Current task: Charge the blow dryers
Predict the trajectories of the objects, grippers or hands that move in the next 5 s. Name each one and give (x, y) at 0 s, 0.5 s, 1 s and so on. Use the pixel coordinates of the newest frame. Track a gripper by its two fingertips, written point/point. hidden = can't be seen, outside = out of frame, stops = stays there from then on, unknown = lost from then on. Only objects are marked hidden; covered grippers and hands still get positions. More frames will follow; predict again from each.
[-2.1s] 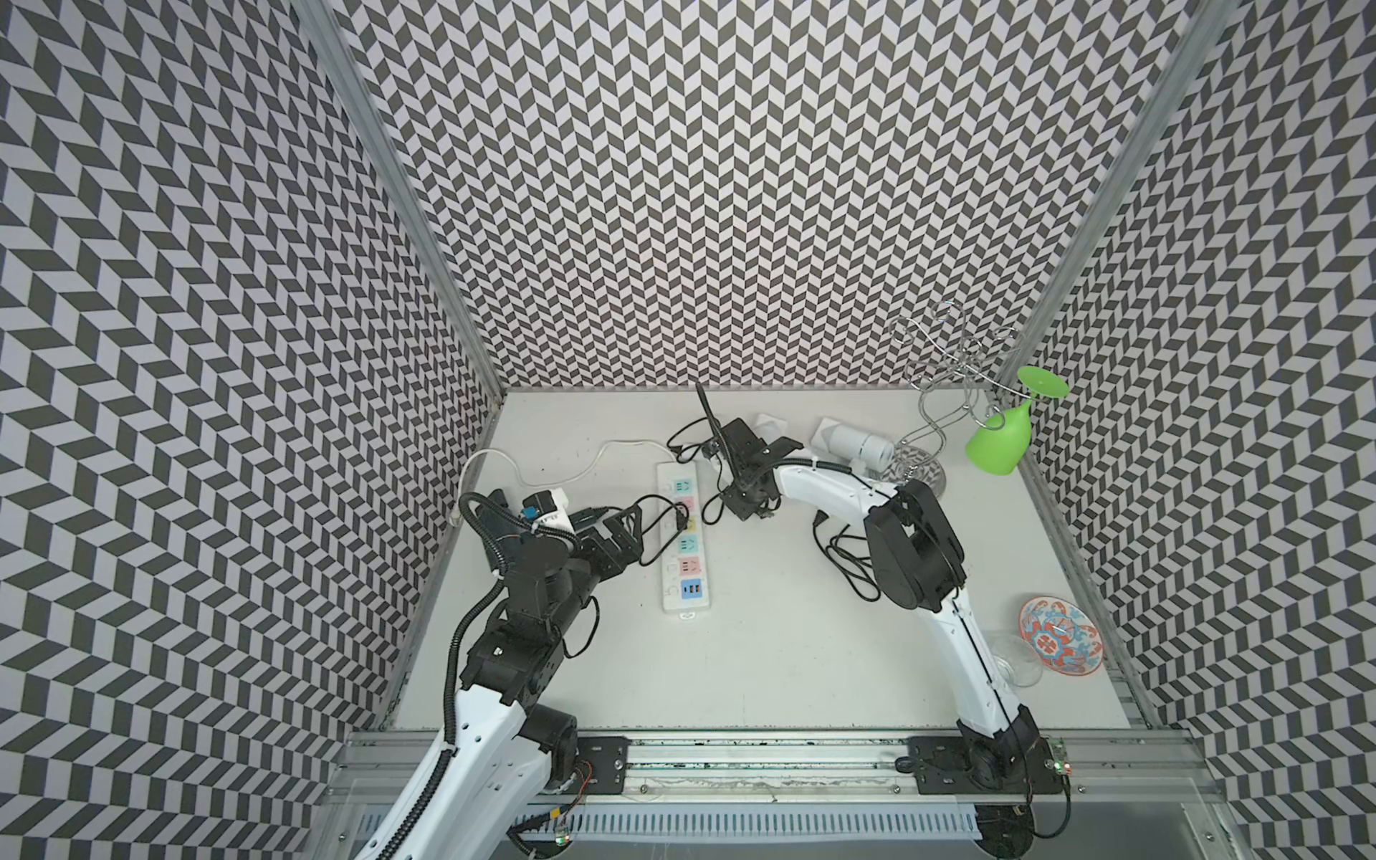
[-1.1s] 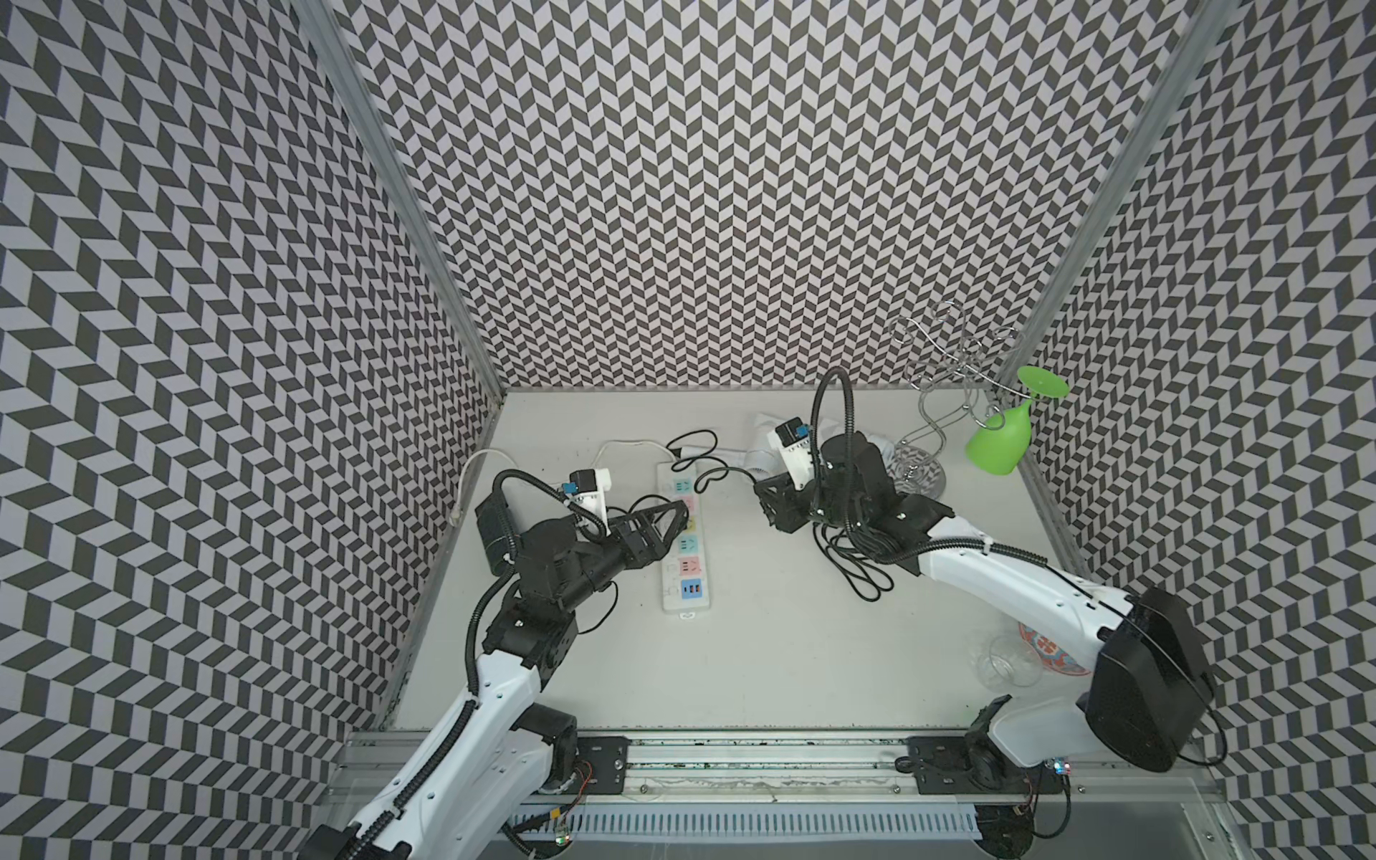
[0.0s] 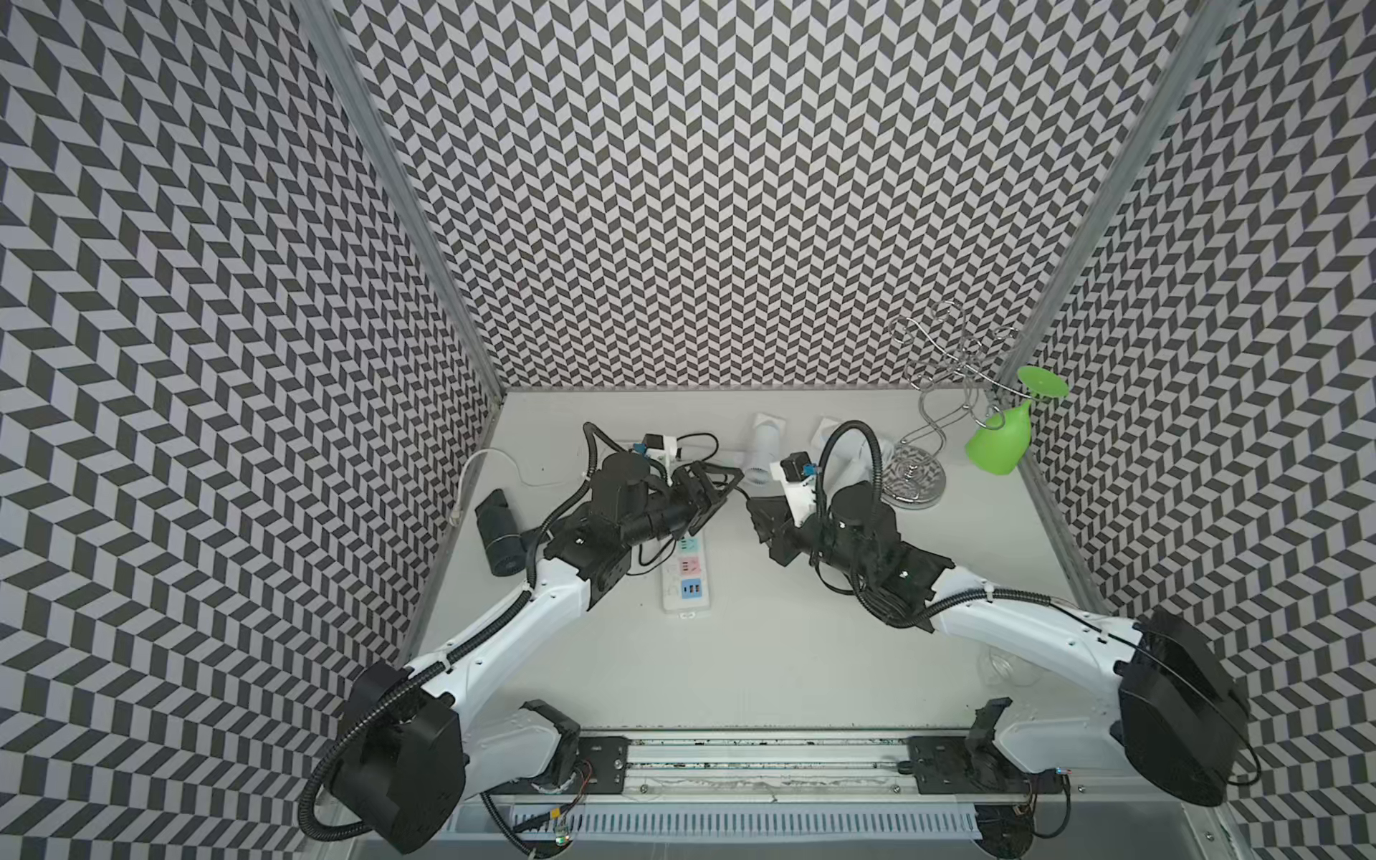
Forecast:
black dryer plug: (755, 507) (753, 510) (748, 514) (734, 514) (726, 513) (720, 511) (719, 510) (724, 508) (742, 490) stops
robot's left gripper: (726, 495)/(742, 474) (719, 492)/(731, 475) (726, 487)/(727, 486) (720, 468)/(721, 467) (713, 469)/(713, 468) (711, 468)/(712, 467) (711, 471)/(712, 469) (687, 483)/(720, 462) (680, 524)/(708, 524) (696, 539)/(694, 532) (707, 530)/(698, 518)
robot's right gripper: (747, 505)/(749, 503) (744, 507)/(746, 506) (740, 511)/(742, 510) (730, 500)/(750, 487) (723, 513)/(745, 502) (707, 510)/(727, 502) (714, 506)/(723, 503) (723, 503)/(731, 500) (736, 484)/(741, 483) stops

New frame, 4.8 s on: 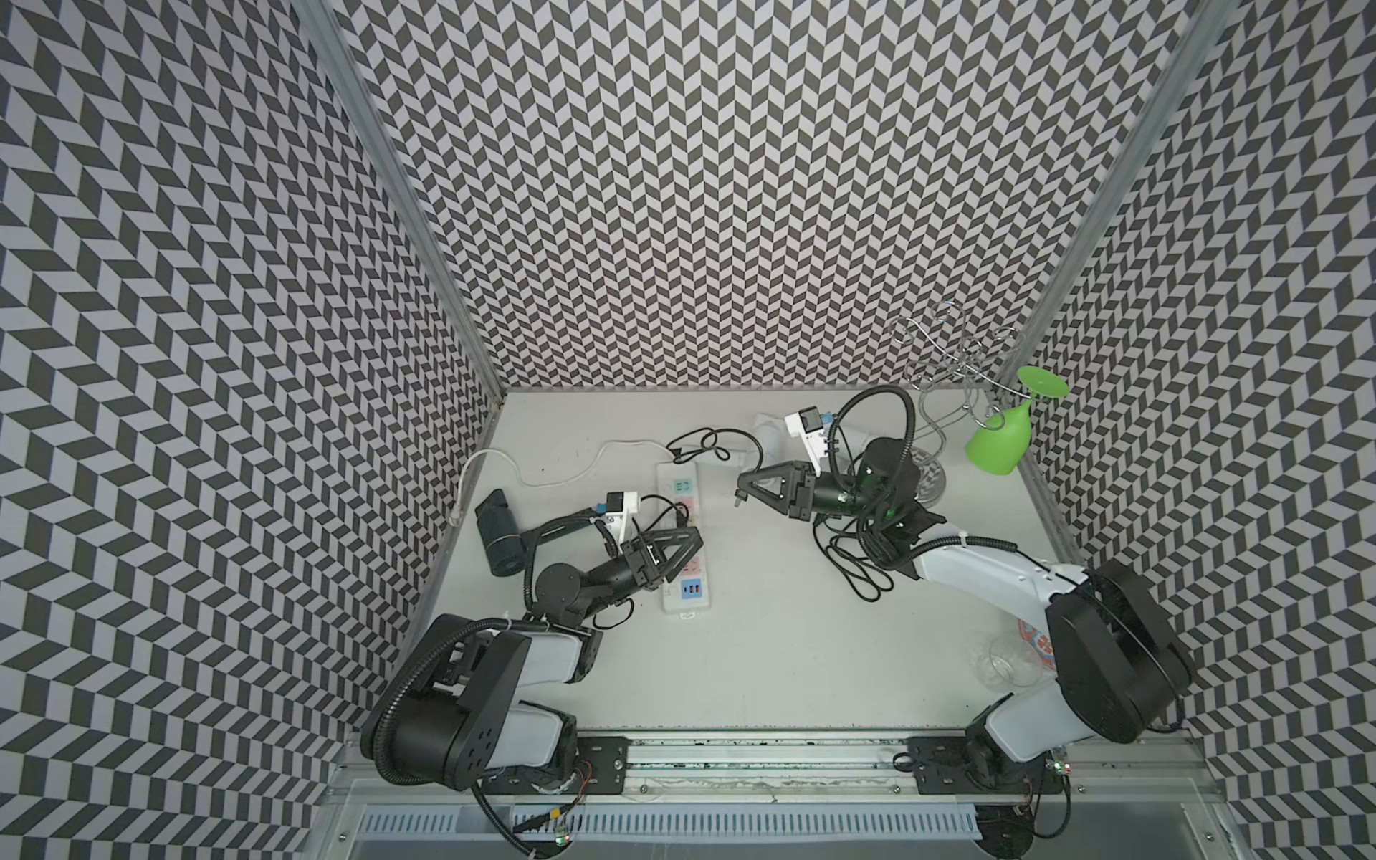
black dryer plug: (744, 488) (741, 493) (737, 499) (735, 499) (733, 499) (731, 501) (728, 504) (724, 506) (717, 510) (710, 513) (707, 515)
robot's left gripper: (703, 541)/(699, 533) (710, 528)/(694, 505) (724, 528)/(705, 501) (728, 514)/(722, 504) (728, 511)/(724, 506) (726, 508)/(725, 506) (719, 510)/(718, 510) (711, 503)/(711, 503) (705, 510)/(704, 509) stops
robot's right gripper: (739, 482)/(740, 479) (757, 495)/(756, 493) (739, 491)/(738, 488) (731, 495)/(731, 491) (731, 495)/(731, 490) (732, 495)/(731, 487) (741, 493)/(733, 490) (748, 524)/(753, 497) (740, 537)/(741, 504) (731, 538)/(731, 512) (721, 521)/(718, 499)

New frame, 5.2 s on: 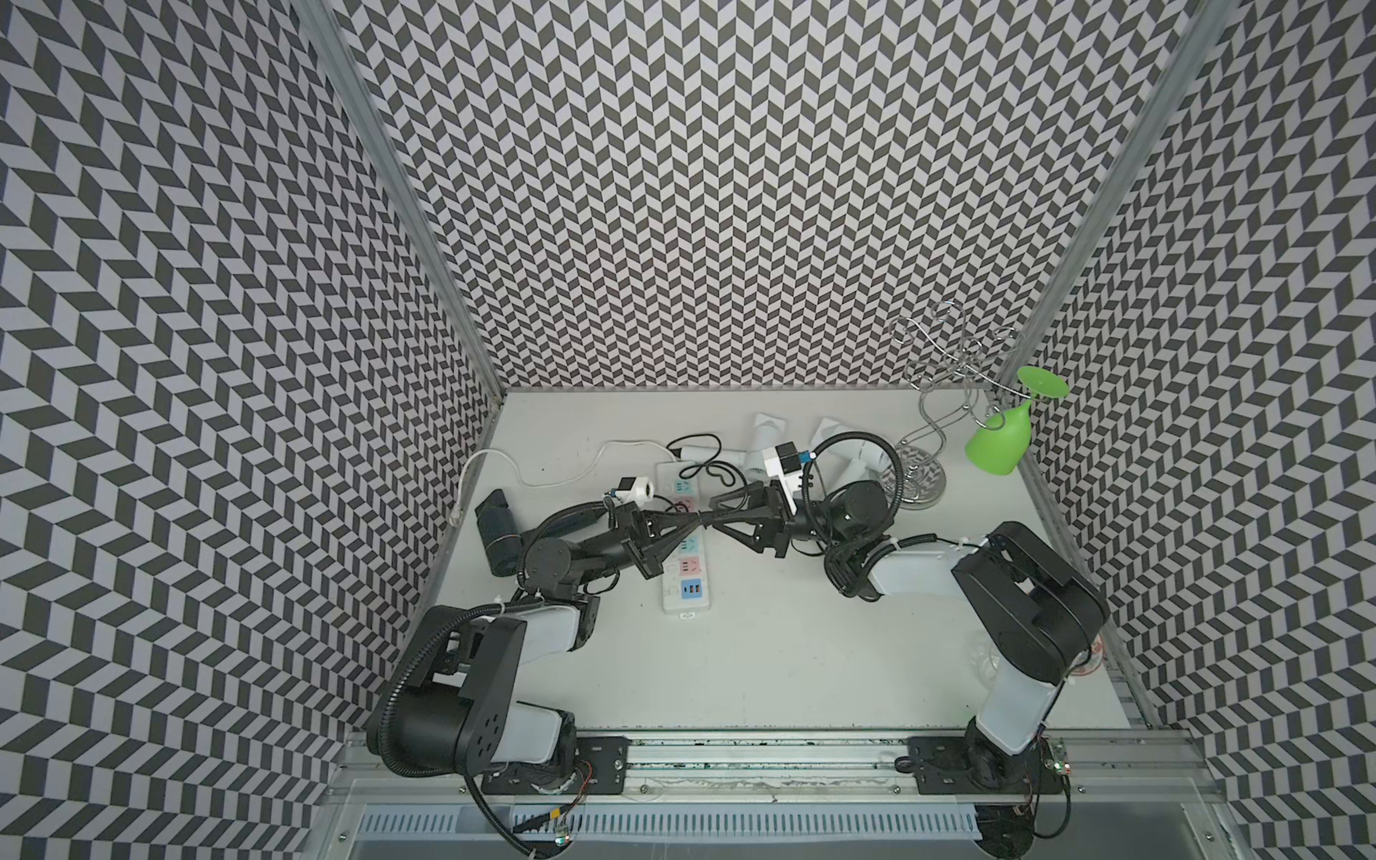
black dryer plug: (707, 516) (707, 518) (707, 520) (713, 522) (731, 519) (750, 522) (765, 520) (748, 503) (719, 517) (705, 527) (703, 526)
robot's left gripper: (700, 520)/(700, 519) (701, 521)/(701, 521) (702, 523)/(701, 522) (700, 532)/(687, 501) (664, 542)/(670, 521) (653, 582)/(672, 562) (674, 589)/(696, 571) (686, 562)/(712, 551) (653, 555)/(678, 540) (648, 552)/(673, 538) (643, 549)/(668, 536)
robot's right gripper: (713, 521)/(711, 503) (710, 523)/(707, 507) (709, 523)/(708, 514) (709, 523)/(709, 518) (728, 511)/(731, 508) (748, 516)/(753, 515) (761, 514)/(767, 514) (744, 497)/(750, 497) (709, 516)/(715, 515) stops

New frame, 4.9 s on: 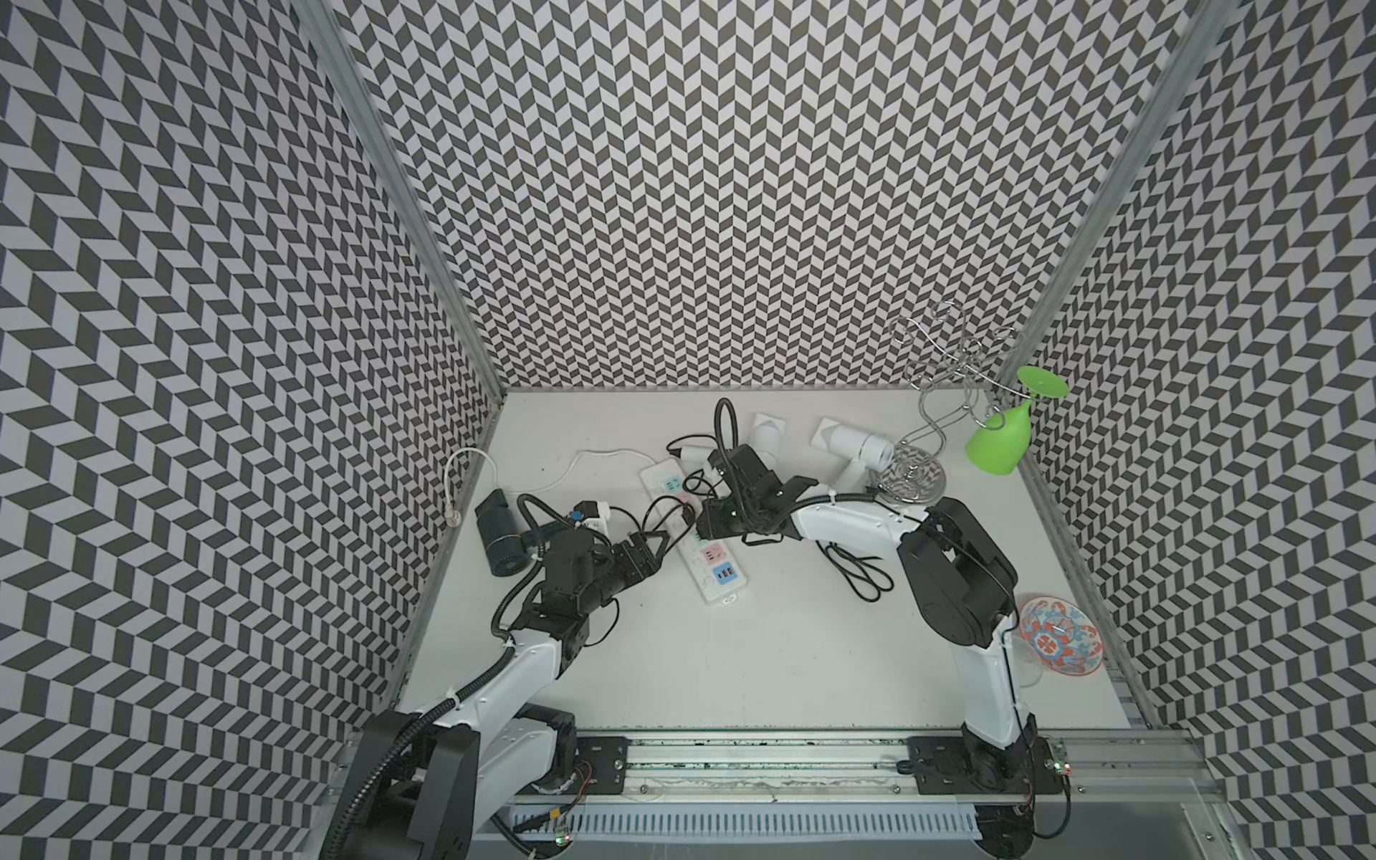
robot's right gripper: (700, 522)/(706, 521) (697, 522)/(703, 521) (694, 523)/(700, 521) (690, 523)/(697, 520) (690, 526)/(697, 523) (689, 528)/(696, 526) (688, 528)/(697, 524) (684, 540)/(715, 525) (689, 552)/(736, 529) (725, 560)/(771, 531) (763, 582)/(803, 550)

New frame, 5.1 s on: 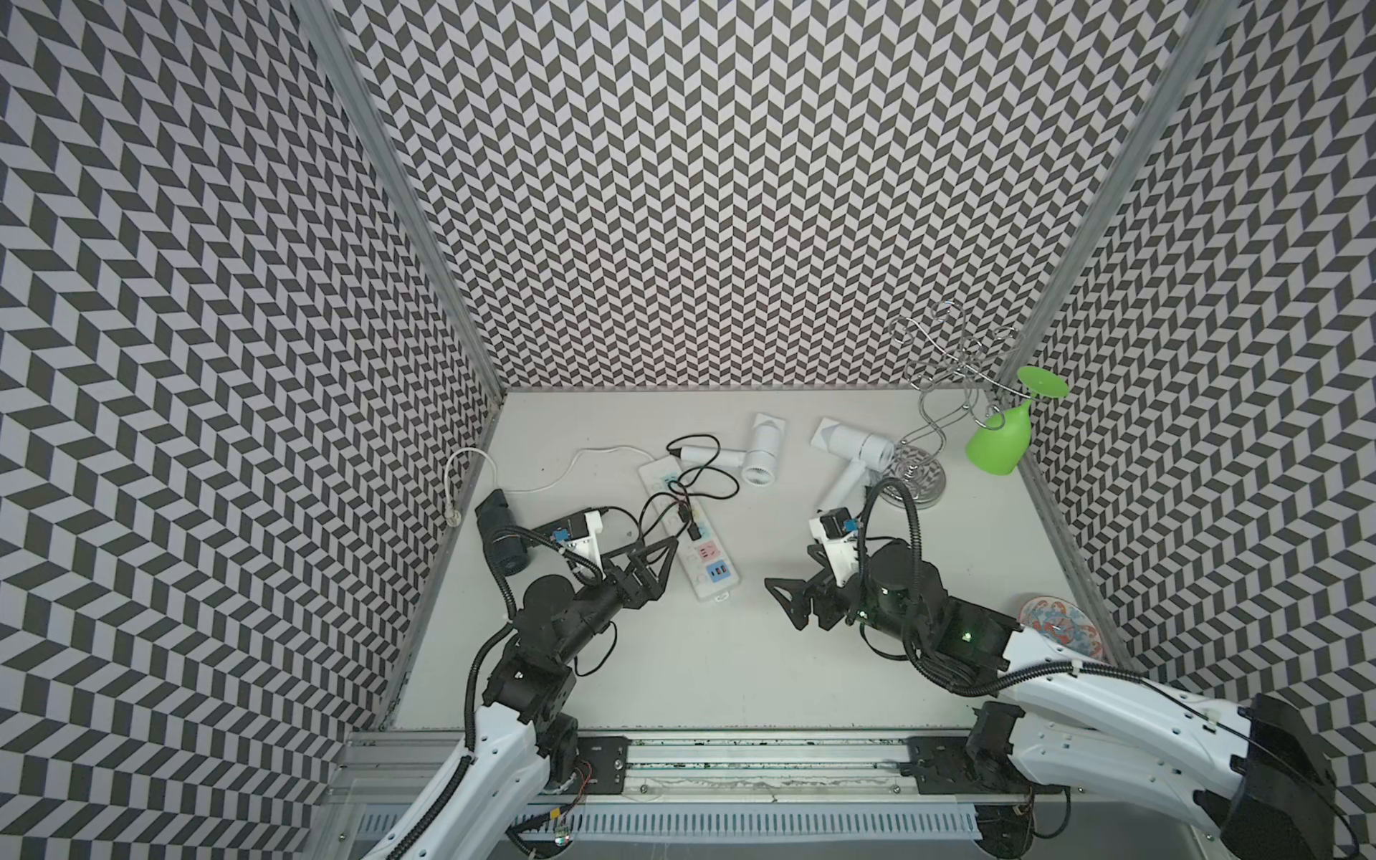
black dryer plug: (871, 494) (871, 494) (871, 494) (871, 494) (871, 494) (871, 494) hidden hidden hidden (871, 473) (808, 445)
robot's right gripper: (767, 581)/(808, 550) (805, 556)/(853, 537) (851, 531)/(899, 530) (864, 526)/(912, 532) (902, 527)/(948, 548) (879, 510)/(921, 525) (848, 510)/(879, 516) (837, 522)/(861, 526) (843, 527)/(847, 528) (863, 517)/(866, 517) (819, 503)/(821, 502)

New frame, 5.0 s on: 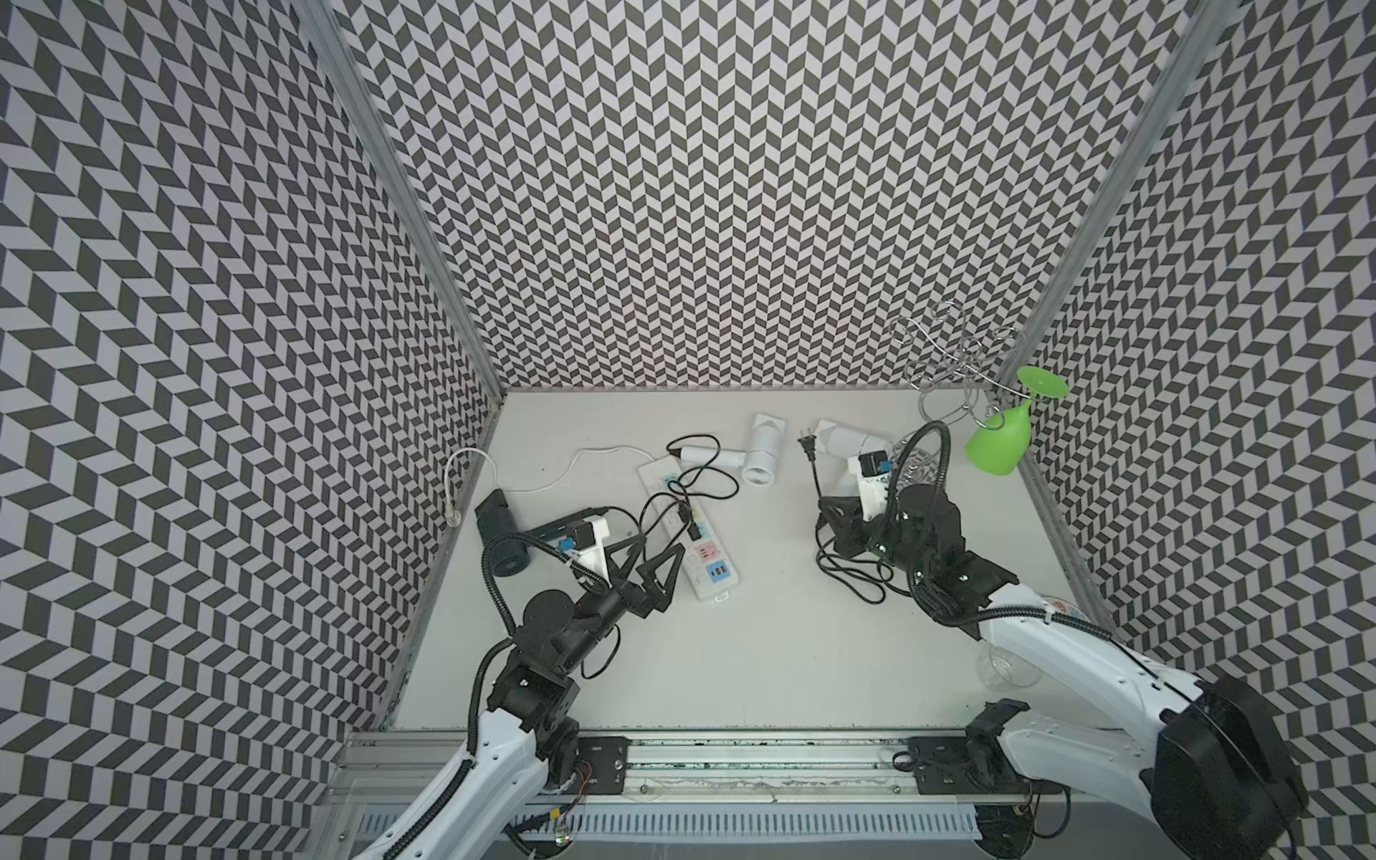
black dryer plug: (808, 445) (746, 493) (722, 529) (709, 553) (696, 557) (685, 563) (683, 561) (680, 557) (675, 546) (672, 530) (675, 516)
robot's left gripper: (646, 536)/(682, 547) (652, 538)/(682, 543) (655, 538)/(672, 534) (671, 550)/(680, 552) (674, 553)/(683, 553) (673, 553)/(681, 552) (675, 553)/(677, 553) (672, 550)/(674, 550) (667, 540)/(668, 540) (666, 524)/(667, 523) (667, 512)/(667, 511)
robot's right gripper: (819, 503)/(821, 502) (775, 541)/(777, 539) (768, 582)/(769, 579) (761, 589)/(762, 587) (747, 592)/(747, 589) (739, 596)/(740, 594) (736, 598)/(737, 595) (733, 597)/(736, 583) (742, 579)/(757, 551) (762, 577)/(792, 547) (787, 573)/(806, 556)

